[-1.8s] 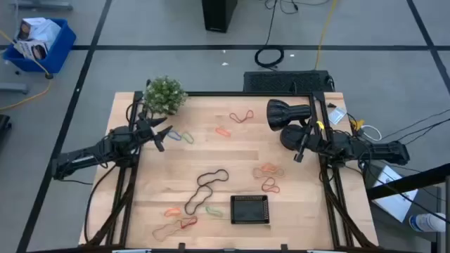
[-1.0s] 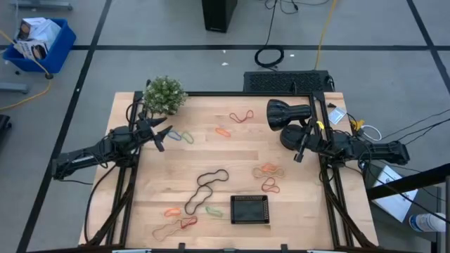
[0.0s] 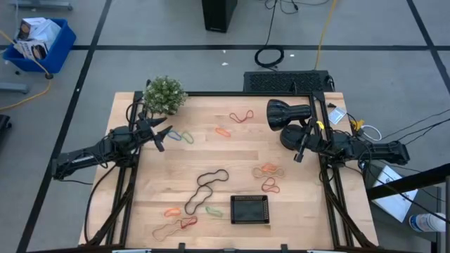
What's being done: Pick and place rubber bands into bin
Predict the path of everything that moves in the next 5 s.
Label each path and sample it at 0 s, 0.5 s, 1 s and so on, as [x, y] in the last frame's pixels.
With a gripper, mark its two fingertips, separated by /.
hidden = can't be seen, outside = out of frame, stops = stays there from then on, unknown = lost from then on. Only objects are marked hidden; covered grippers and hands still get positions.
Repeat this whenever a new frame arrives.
black desk lamp: [289, 123] [289, 123] [289, 123] [289, 123] [289, 123] [288, 124] [285, 125] [281, 127] [277, 128] [279, 126] [281, 124]
robot's right gripper: [282, 136]/[285, 129] [282, 136]/[285, 129] [282, 136]/[285, 129] [282, 136]/[285, 129] [282, 136]/[285, 129] [283, 136]/[285, 129] [285, 134]/[287, 127] [282, 147]/[282, 140] [278, 144]/[279, 137] [279, 135]/[282, 128] [279, 139]/[282, 133]

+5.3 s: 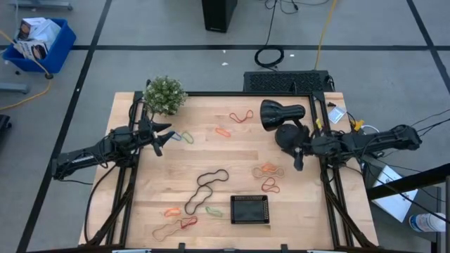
robot's right gripper: [281, 151]/[283, 145] [287, 169]/[287, 163] [284, 190]/[279, 185] [272, 184]/[270, 177] [280, 176]/[281, 170] [278, 175]/[278, 169] [275, 168]/[277, 162] [276, 176]/[279, 166] [279, 173]/[282, 165] stops

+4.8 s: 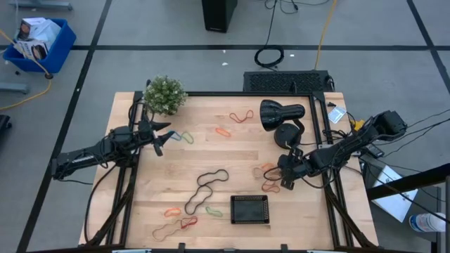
tan rubber band: [267, 174] [267, 174] [269, 174] [269, 179] [263, 182] [255, 202] [251, 210] stops
robot's right gripper: [279, 172]/[282, 166] [280, 170]/[281, 170] [281, 176]/[281, 176] [268, 176]/[268, 176] [272, 179]/[272, 179] [258, 199]/[258, 199] [252, 210]/[252, 210] [250, 211]/[250, 211] [256, 202]/[256, 202] [256, 206]/[256, 204] [257, 208]/[256, 203]

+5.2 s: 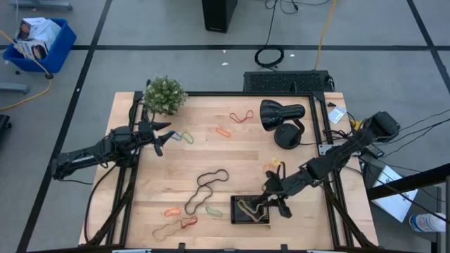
orange rubber band: [270, 169] [270, 169] [270, 169] [270, 169] [270, 169] [270, 169] [269, 169] [264, 172] [256, 177] [249, 189] [249, 206]
robot's right gripper: [261, 205]/[260, 199] [270, 176]/[271, 170] [270, 166]/[271, 160] [269, 166]/[270, 161] [268, 166]/[269, 161] [269, 166]/[270, 161] [272, 164]/[272, 164] [262, 160]/[262, 160] [249, 167]/[249, 167] [247, 184]/[247, 184] [249, 199]/[249, 199]

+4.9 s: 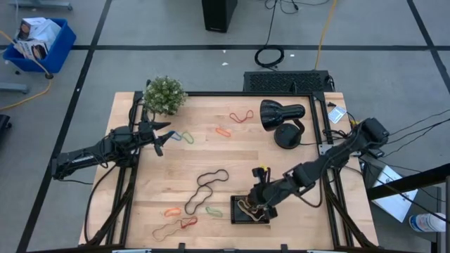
robot's right gripper: [248, 197]/[248, 197] [251, 205]/[251, 205] [253, 206]/[253, 205] [254, 208]/[253, 204] [263, 194]/[262, 188] [271, 180]/[273, 174] [273, 181]/[274, 176] [273, 182]/[274, 176] [271, 183]/[272, 178] [278, 178]/[278, 177] [276, 176]/[276, 176]

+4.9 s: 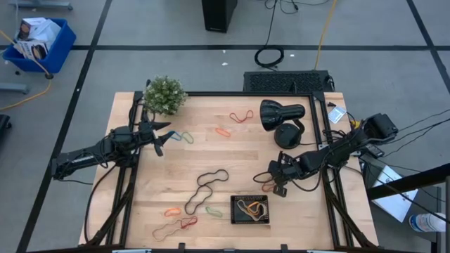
red rubber band: [270, 186] [268, 176] [264, 181] [249, 200] [249, 209] [249, 215] stops
robot's left gripper: [171, 124]/[175, 132] [171, 124]/[175, 132] [171, 124]/[175, 132] [171, 124]/[175, 132] [171, 124]/[175, 132] [171, 124]/[175, 132] [171, 124]/[175, 132] [171, 124]/[175, 132] [172, 124]/[175, 132] [173, 128]/[176, 136] [174, 138]/[172, 149]
robot's right gripper: [276, 177]/[276, 177] [263, 169]/[263, 169] [261, 171]/[261, 171] [252, 190]/[252, 190] [247, 206]/[247, 206] [247, 208]/[247, 208] [251, 205]/[251, 205] [252, 207]/[251, 203] [260, 200]/[258, 193] [277, 194]/[275, 188] [280, 186]/[278, 181]

